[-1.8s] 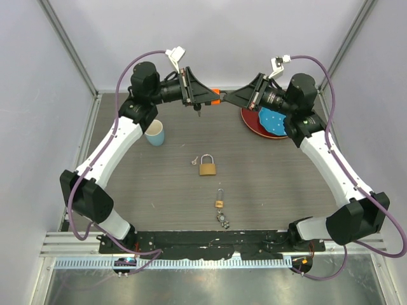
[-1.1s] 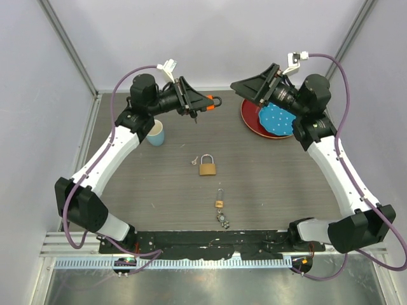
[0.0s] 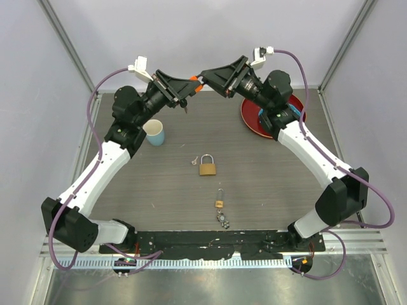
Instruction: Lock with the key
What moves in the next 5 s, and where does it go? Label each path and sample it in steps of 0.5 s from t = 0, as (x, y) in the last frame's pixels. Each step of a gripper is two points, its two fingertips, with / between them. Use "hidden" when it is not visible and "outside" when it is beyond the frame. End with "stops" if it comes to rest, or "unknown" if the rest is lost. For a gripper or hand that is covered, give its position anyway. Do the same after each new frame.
orange padlock: (196, 83) (196, 80) (202, 89) (208, 100) (214, 110) (214, 110) (214, 109) (215, 109) (217, 107) (217, 117) (214, 144)
bunch of black-headed keys: (184, 103) (183, 101) (190, 110) (199, 121) (207, 131) (208, 132) (208, 134) (207, 138) (204, 154) (202, 158) (189, 162)
robot's left gripper: (196, 83)/(198, 81) (197, 81)/(199, 79) (196, 84)/(200, 80) (184, 100)/(192, 95) (193, 119)/(200, 116) (214, 129)/(219, 127) (216, 136)/(217, 136) (215, 139)/(215, 138) (209, 154)/(210, 154) (210, 157)/(211, 156) (194, 159)/(195, 158)
robot's right gripper: (202, 72)/(203, 78) (198, 72)/(198, 72) (195, 71)/(195, 72) (209, 85)/(209, 85) (212, 98)/(213, 99) (212, 99)/(212, 99) (213, 97)/(213, 98) (214, 98)/(214, 98) (215, 96)/(215, 96) (215, 105)/(215, 106) (214, 137)/(215, 137)

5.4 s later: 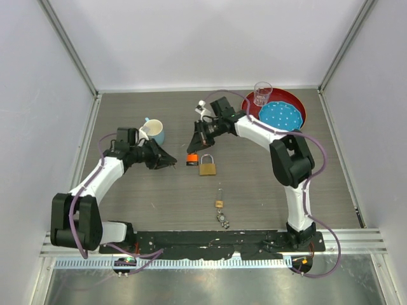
orange padlock: (192, 158) (178, 166) (183, 163) (188, 164) (188, 163) (188, 163) (188, 163) (188, 163) hidden hidden hidden
light blue mug: (154, 132) (153, 131) (153, 131) (153, 131) (158, 127) stops
robot's left gripper: (174, 162)/(176, 161) (170, 163)/(171, 162) (171, 161)/(172, 159) (172, 160)/(173, 159) (179, 161)/(180, 159) (176, 165)/(183, 158) (174, 161)/(183, 152) (181, 166)/(191, 158) (201, 182)/(210, 178) (211, 189)/(215, 188) (215, 191)/(217, 190)
robot's right gripper: (189, 152)/(189, 152) (174, 160)/(175, 160) (180, 157)/(180, 157) (184, 159)/(186, 159) (183, 152)/(189, 153) (186, 136)/(192, 138) (189, 138)/(195, 140) (201, 153)/(208, 154) (217, 170)/(224, 172) (225, 190)/(232, 192) (223, 193)/(228, 196)

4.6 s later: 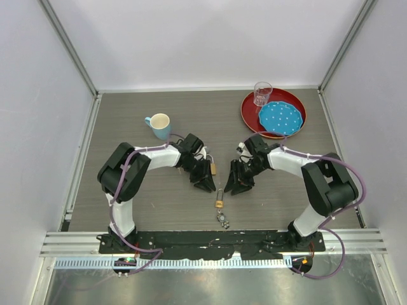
small long-shackle brass padlock: (219, 199) (219, 199) (218, 198) (217, 183) (214, 159) (226, 123) (226, 120) (224, 116) (221, 112) (218, 108) (217, 108)
key with figurine keychain: (223, 219) (223, 219) (223, 217) (217, 202) (210, 180) (221, 135) (219, 133) (215, 133) (211, 129) (208, 124) (207, 125)
robot's left gripper: (211, 191)/(215, 189) (216, 190)/(218, 189) (219, 189)/(219, 189) (217, 187)/(220, 186) (216, 138)/(222, 135) (212, 111)/(220, 109) (223, 116)/(230, 116) (223, 120)/(229, 120) (228, 119)/(228, 119) (224, 117)/(224, 117) (212, 111)/(213, 111)
robot's right gripper: (225, 191)/(231, 194) (221, 193)/(225, 195) (218, 191)/(220, 193) (220, 192)/(220, 192) (214, 156)/(214, 156) (231, 116)/(231, 116) (231, 111)/(231, 111) (232, 108)/(232, 109) (233, 107)/(233, 108) (232, 106)/(234, 115) (237, 106)/(242, 113)

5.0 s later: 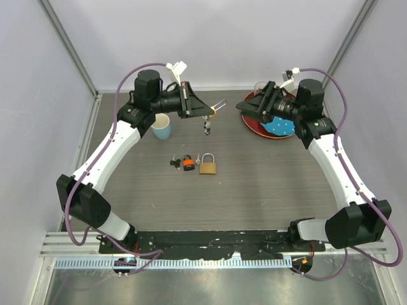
small long-shackle brass padlock: (217, 109) (221, 114) (222, 112) (224, 110) (228, 108) (223, 105) (213, 105) (215, 111) stops
robot's left gripper: (213, 112)/(213, 111) (216, 117)/(216, 117) (218, 114)/(218, 114) (219, 111)/(219, 111) (221, 107)/(222, 107) (214, 102)/(215, 102) (208, 106)/(208, 106) (211, 112)/(211, 112) (211, 112)/(211, 112) (213, 113)/(213, 112) (214, 112)/(214, 112)
robot's right gripper: (237, 106)/(241, 112) (235, 102)/(237, 104) (229, 107)/(230, 107) (231, 109)/(231, 109) (233, 108)/(233, 108) (236, 106)/(239, 108) (236, 101)/(239, 102) (226, 105)/(227, 105) stops

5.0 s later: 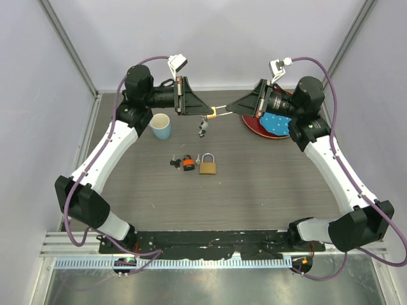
small long-shackle brass padlock: (218, 111) (218, 109) (219, 109) (208, 130) (212, 131) (216, 121) (216, 98) (224, 97) (226, 100) (226, 104) (226, 104)
key with figurine keychain: (203, 126) (204, 125) (205, 123) (199, 141) (200, 151) (204, 139) (212, 122) (220, 123) (222, 125) stops
robot's left gripper: (214, 112)/(214, 111) (217, 108)/(217, 108) (217, 110)/(217, 109) (210, 121)/(211, 120) (210, 142)/(211, 142) (214, 132)/(215, 132) (220, 110)/(221, 109) (231, 110)/(231, 110) (229, 109)/(232, 107) (215, 113)/(220, 111) (212, 117)/(218, 117)
robot's right gripper: (225, 108)/(225, 108) (225, 105)/(225, 105) (224, 105)/(224, 105) (214, 124)/(214, 124) (215, 125)/(215, 125) (222, 108)/(228, 111) (234, 92)/(235, 99) (222, 94)/(222, 95) (221, 94)/(221, 95) (220, 99)/(220, 99) (220, 99)/(220, 99)

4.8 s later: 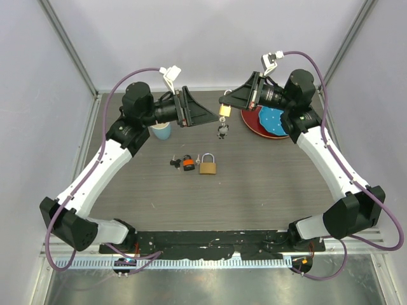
small long-shackle brass padlock: (226, 105) (226, 101) (226, 98) (227, 98) (231, 93) (231, 118) (230, 144) (230, 163) stops
key with figurine keychain: (223, 128) (220, 125) (223, 126) (225, 131) (227, 147) (225, 152) (227, 153) (228, 153) (227, 152) (221, 161) (219, 165)
robot's left gripper: (211, 117)/(218, 116) (222, 120)/(228, 120) (230, 127)/(231, 127) (229, 134)/(230, 134) (232, 148)/(232, 148) (230, 150)/(231, 150) (231, 152)/(233, 151) (233, 149)/(234, 148) (232, 149)/(233, 147) (224, 158)/(226, 157) (222, 163)/(225, 162)
robot's right gripper: (220, 100)/(220, 100) (219, 96)/(219, 96) (221, 92)/(221, 92) (221, 93)/(221, 93) (227, 86)/(227, 87) (226, 115)/(226, 115) (226, 150)/(227, 150) (225, 162)/(226, 162) (224, 158)/(229, 160) (228, 161)/(233, 163) (230, 166)/(235, 167)

